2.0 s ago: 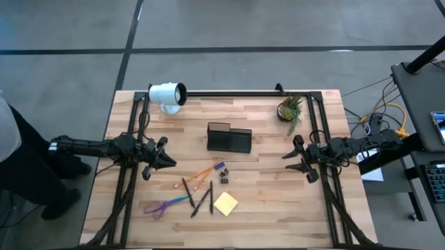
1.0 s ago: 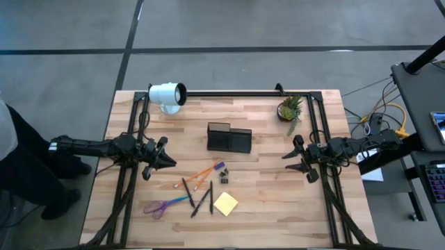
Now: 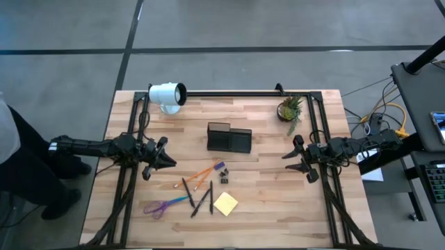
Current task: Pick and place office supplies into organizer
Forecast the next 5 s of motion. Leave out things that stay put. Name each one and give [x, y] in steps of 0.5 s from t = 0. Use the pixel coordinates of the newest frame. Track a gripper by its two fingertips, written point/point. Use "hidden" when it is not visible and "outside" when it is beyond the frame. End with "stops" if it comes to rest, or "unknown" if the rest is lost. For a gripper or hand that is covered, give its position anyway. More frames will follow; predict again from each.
robot's left gripper: [176, 164]/[175, 165] [176, 164]/[175, 165] [176, 164]/[175, 165] [176, 164]/[175, 165] [176, 164]/[175, 165] [176, 164]/[175, 165] [176, 164]/[175, 165] [176, 164]/[175, 165] [176, 163]/[176, 164] [162, 151]/[161, 152] [159, 136]/[158, 137]
robot's right gripper: [284, 167]/[282, 159] [284, 167]/[282, 159] [284, 167]/[282, 159] [284, 167]/[282, 159] [284, 167]/[282, 159] [284, 167]/[282, 159] [291, 164]/[286, 158] [263, 171]/[262, 167] [262, 173]/[260, 169] [243, 167]/[244, 161] [232, 172]/[236, 166]

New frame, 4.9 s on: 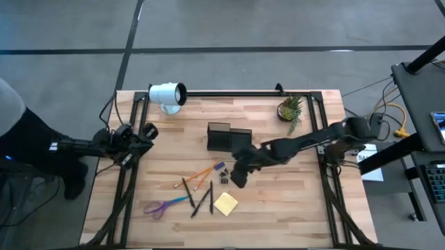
robot's left gripper: [154, 143]/[153, 144] [178, 146]/[178, 146] [179, 148]/[179, 149] [180, 151]/[180, 151] [181, 152]/[181, 152] [181, 151]/[181, 152] [182, 151]/[181, 152] stops
robot's right gripper: [231, 173]/[234, 167] [237, 165]/[240, 159] [234, 167]/[235, 161] [227, 173]/[229, 167] [226, 173]/[228, 166] [226, 172]/[228, 166] [226, 168]/[227, 165] [224, 166]/[224, 166] [215, 149]/[215, 149] [222, 142]/[222, 142] [221, 142]/[224, 140]

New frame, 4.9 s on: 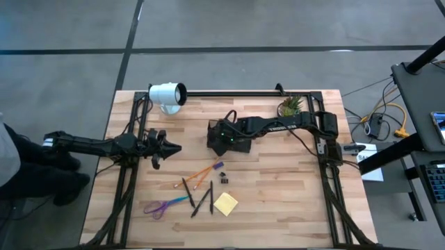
black binder clip: [224, 181] [224, 181] [224, 181] hidden hidden hidden [238, 183] hidden hidden hidden hidden
robot's right gripper: [221, 142]/[223, 140] [220, 159]/[222, 153] [226, 180]/[226, 173] [224, 180]/[226, 174] [221, 181]/[223, 175] [215, 180]/[216, 174] [224, 176]/[225, 169] [233, 178]/[234, 171] [237, 182]/[237, 175] [239, 183]/[239, 180] [235, 180]/[235, 180]

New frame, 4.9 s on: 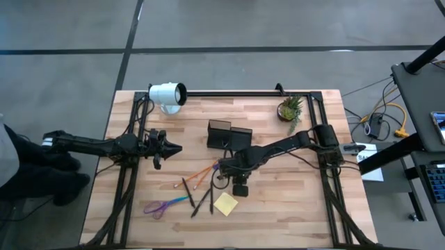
robot's right gripper: [236, 181]/[236, 181] [220, 154]/[220, 153] [216, 143]/[216, 143] [213, 145]/[215, 142] [222, 175]/[222, 167] [219, 180]/[221, 172] [217, 179]/[220, 171] [218, 177]/[220, 172] [217, 160]/[217, 160] [217, 141]/[217, 140] [217, 141]/[219, 136]

